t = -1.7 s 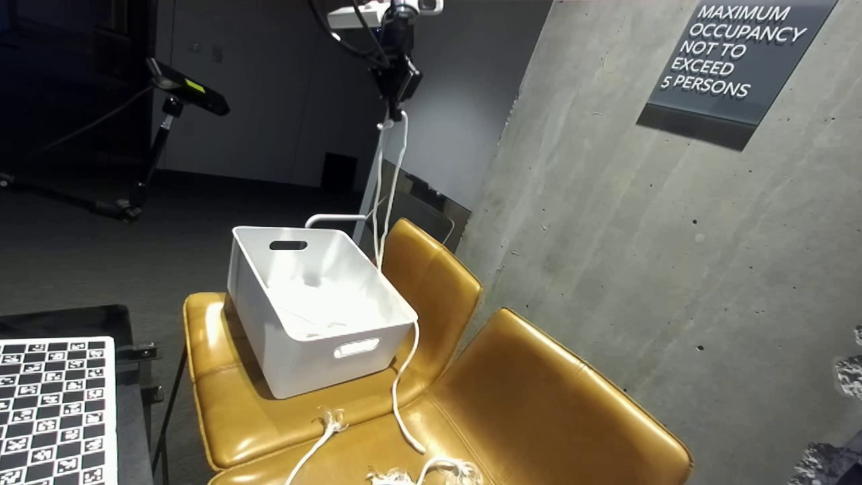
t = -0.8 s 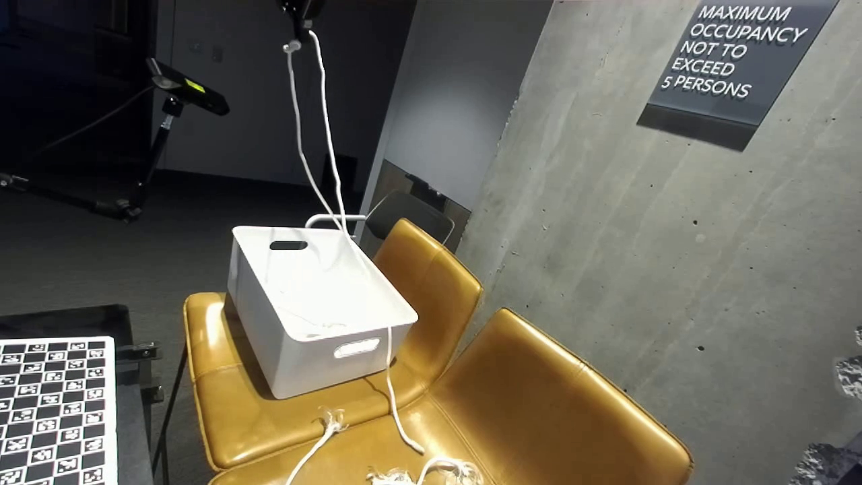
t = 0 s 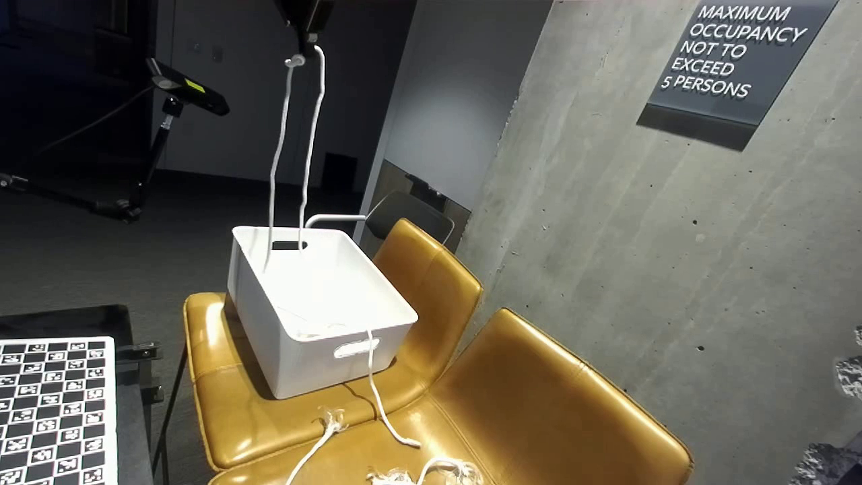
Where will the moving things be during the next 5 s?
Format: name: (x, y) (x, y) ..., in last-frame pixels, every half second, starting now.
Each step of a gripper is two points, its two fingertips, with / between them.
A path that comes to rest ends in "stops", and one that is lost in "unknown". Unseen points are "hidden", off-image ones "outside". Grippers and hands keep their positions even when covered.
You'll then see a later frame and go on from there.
white knotted rope: (291, 159) (314, 201) (303, 301) (304, 320) stops
gripper: (310, 57)/(309, 57) (339, 107)/(338, 106) (337, 185)/(320, 177) (390, 289)/(349, 268) (409, 336)/(359, 322) (398, 360)/(350, 364) (407, 336)/(364, 350) (407, 326)/(363, 331) (414, 326)/(368, 323) (402, 350)/(357, 346) (391, 375)/(349, 373)

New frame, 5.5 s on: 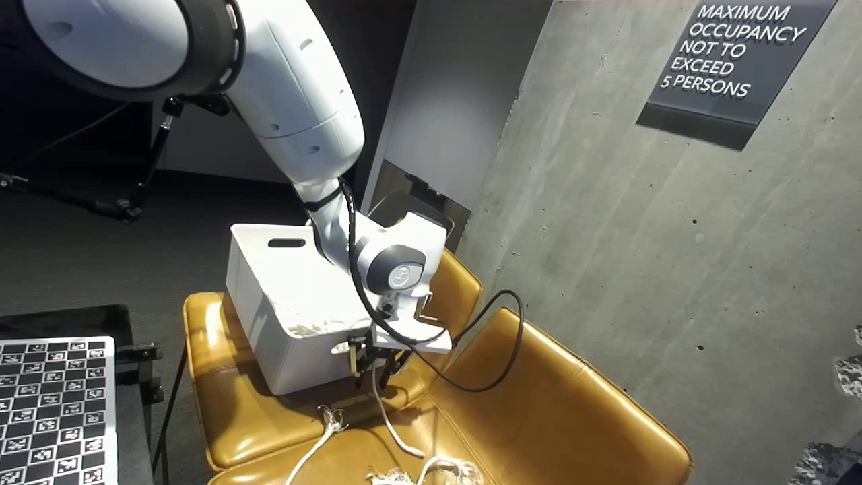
white rope: (373, 369) (369, 369) (356, 347) (329, 291) (302, 234) (308, 275) (314, 316) hidden hidden hidden hidden
gripper: (381, 387)/(358, 386) (366, 391)/(364, 391) (375, 348)/(373, 348) (381, 226)/(378, 226) (314, 188)/(312, 187) (316, 246)/(301, 242) (342, 287)/(307, 272) (363, 385)/(329, 350) (348, 483)/(325, 429) outside outside

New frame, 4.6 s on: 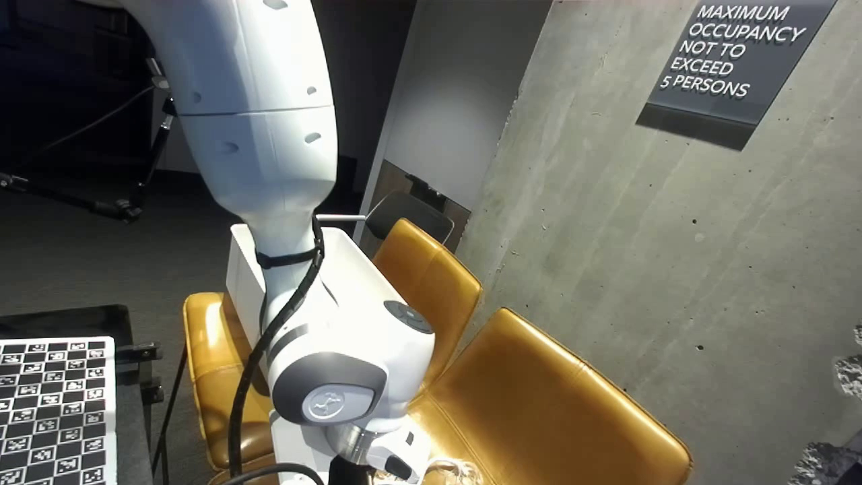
gripper: outside outside outside outside (371, 412)/(371, 412) (385, 280)/(385, 280) (358, 306)/(348, 296) (353, 445)/(331, 403) outside/(323, 479) outside outside

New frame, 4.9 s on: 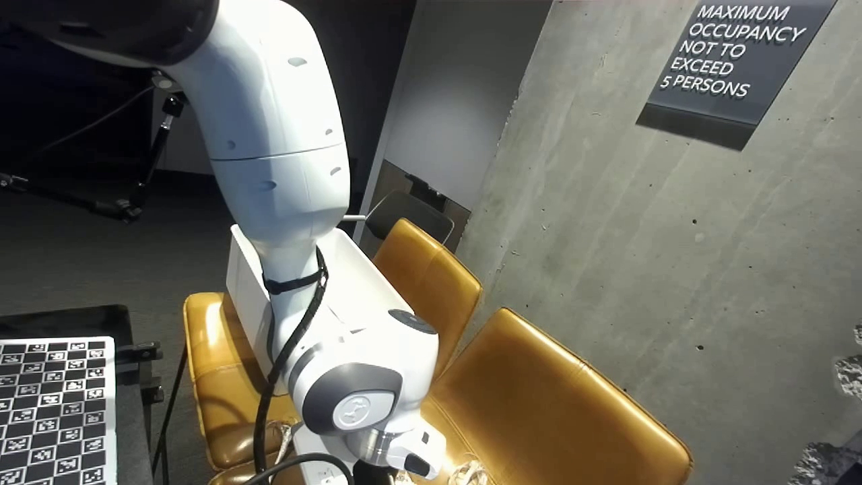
white rope with two frayed ends: (356, 472) (358, 477) (346, 476) (335, 451) (333, 381) (330, 304) (327, 244) (324, 279) (308, 319) stops
gripper: outside outside outside (357, 461)/(357, 461) (356, 329)/(356, 329) (357, 247)/(357, 247) (354, 193)/(354, 193) (350, 228)/(347, 226) (361, 269)/(343, 257) (397, 402)/(369, 367) (408, 481)/(384, 434)

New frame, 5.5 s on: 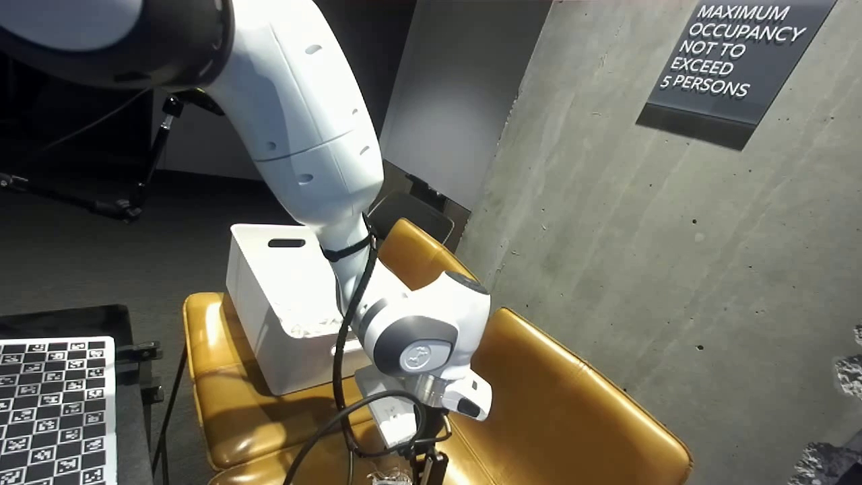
white rope with one frayed end: (391, 480) (391, 480) hidden hidden (388, 398) (359, 301) (308, 241) (291, 260) (312, 284) (311, 293) (309, 306)
gripper: outside/(390, 454) outside outside (399, 455)/(397, 453) (385, 341)/(384, 339) (355, 235)/(353, 234) (297, 177)/(295, 176) (318, 230)/(316, 229) (325, 257)/(323, 256) (320, 253)/(318, 253) (329, 254)/(311, 249)

